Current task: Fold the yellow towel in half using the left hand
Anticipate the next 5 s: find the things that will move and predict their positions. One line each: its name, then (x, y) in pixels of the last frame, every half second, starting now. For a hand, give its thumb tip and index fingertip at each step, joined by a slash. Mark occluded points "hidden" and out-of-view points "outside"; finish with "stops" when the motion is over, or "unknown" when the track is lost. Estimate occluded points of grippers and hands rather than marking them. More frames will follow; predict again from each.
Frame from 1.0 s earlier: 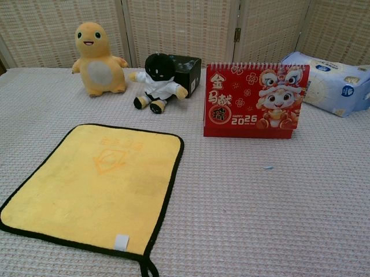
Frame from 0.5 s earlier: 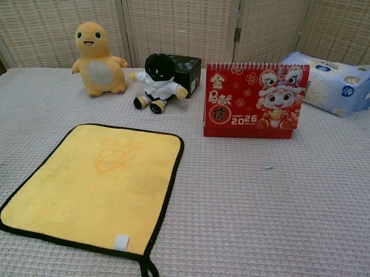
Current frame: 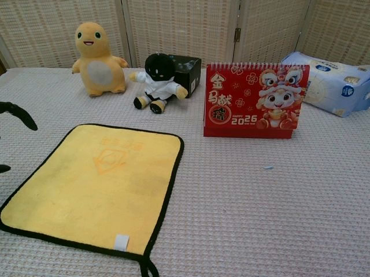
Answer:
yellow towel with black trim: (101, 186) (101, 186) (101, 186) (101, 186) (101, 186) (101, 186) (101, 186) (101, 187) (97, 191) (90, 200) (87, 205)
left robot hand: (10, 168)/(36, 129) (66, 134)/(77, 118) (94, 129)/(103, 119) (110, 125)/(117, 120) (123, 130)/(131, 125) (126, 134)/(134, 129) (127, 134)/(127, 129) (125, 137)/(127, 133) (100, 152)/(102, 147) (78, 181)/(80, 173) (66, 201)/(80, 172)

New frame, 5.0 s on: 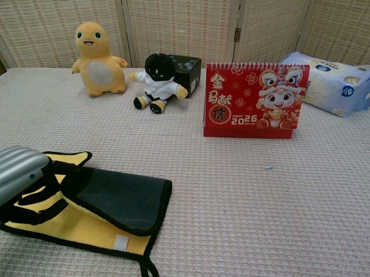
left robot hand: (66, 201)/(80, 172) (62, 214)/(83, 192) (60, 200)/(83, 172) (64, 166)/(80, 150) (71, 163)/(85, 151) (72, 165)/(77, 158) (62, 164)/(62, 161) (23, 175)/(17, 170) (9, 186)/(21, 171) outside outside

